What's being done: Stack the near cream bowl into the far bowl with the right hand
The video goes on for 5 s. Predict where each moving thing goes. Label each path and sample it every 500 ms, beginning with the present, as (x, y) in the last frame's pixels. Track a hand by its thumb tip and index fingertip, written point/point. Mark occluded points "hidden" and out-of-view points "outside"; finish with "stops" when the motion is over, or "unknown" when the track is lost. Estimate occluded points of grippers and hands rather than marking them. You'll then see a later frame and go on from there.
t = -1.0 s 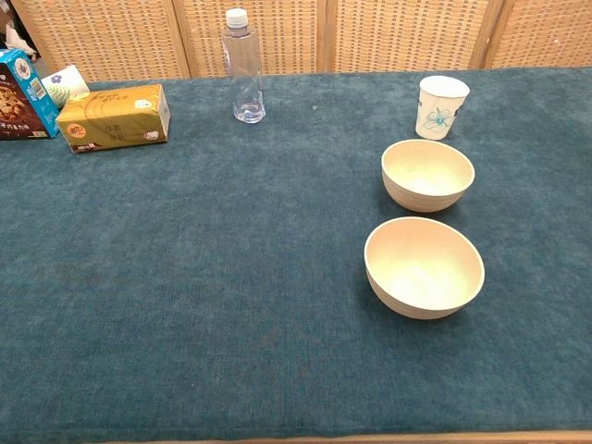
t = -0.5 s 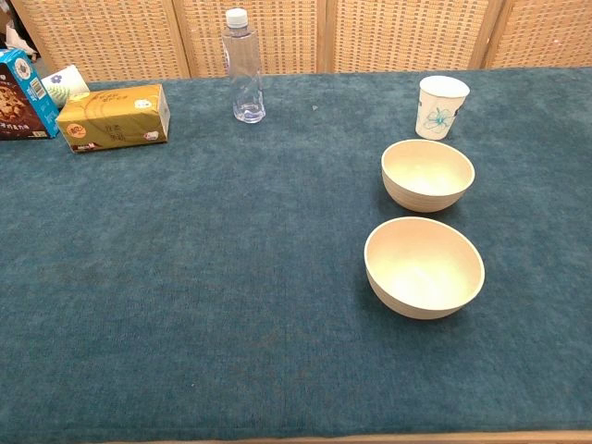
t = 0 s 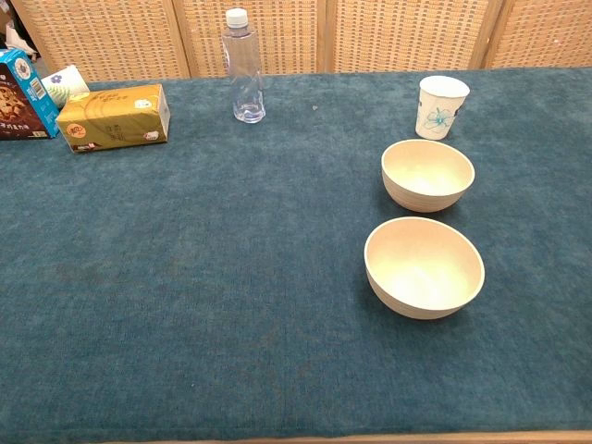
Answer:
cream bowl: (424, 267) (424, 267) (425, 267) (433, 256) (448, 213) (440, 131) (420, 102) (416, 128) (415, 163) (425, 167) (428, 167)
right robot hand: outside (570, 356)/(485, 259) (475, 348)/(408, 277) (456, 310)/(447, 284) (469, 276)/(482, 252) (463, 190)/(480, 168) (446, 148)/(442, 132) (443, 167)/(437, 154) (449, 180)/(427, 167) (452, 188)/(419, 165) (450, 191)/(375, 145)

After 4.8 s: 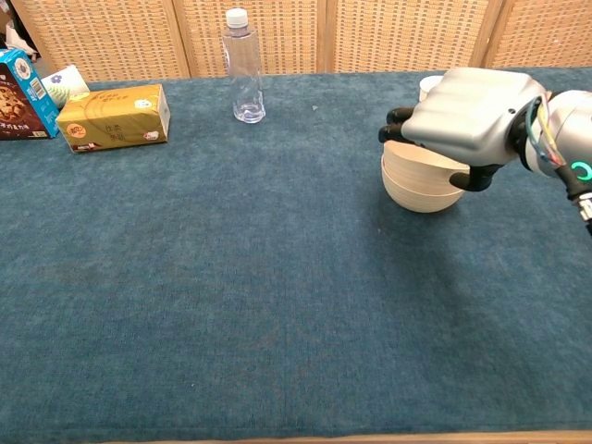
right robot hand: (450, 179)/(380, 139) (450, 208)/(367, 154) (477, 223)/(398, 165) (489, 245)/(413, 186) (478, 240)/(403, 180) (470, 237)/(396, 175) (452, 236)/(378, 174) (439, 239)/(365, 182) (437, 246)/(365, 191) (434, 248)/(362, 191) (423, 233)/(346, 168)

